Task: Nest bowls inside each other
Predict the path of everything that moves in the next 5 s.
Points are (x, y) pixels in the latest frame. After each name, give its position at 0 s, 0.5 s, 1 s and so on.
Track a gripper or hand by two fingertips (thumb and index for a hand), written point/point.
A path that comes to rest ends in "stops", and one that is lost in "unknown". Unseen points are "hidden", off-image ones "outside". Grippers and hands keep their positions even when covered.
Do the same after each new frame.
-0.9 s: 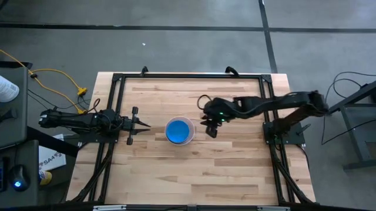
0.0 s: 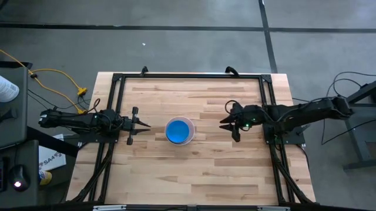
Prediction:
robot's right gripper: (219, 126)/(219, 122) (226, 128)/(226, 124) (229, 130)/(228, 127) (231, 133)/(230, 129) (232, 136)/(231, 133) (232, 131)/(232, 127) stops

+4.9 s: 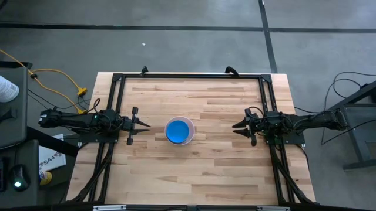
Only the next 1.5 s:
human hand: outside (0, 206)/(3, 197) (1, 188)/(5, 173) (7, 183)/(9, 173)

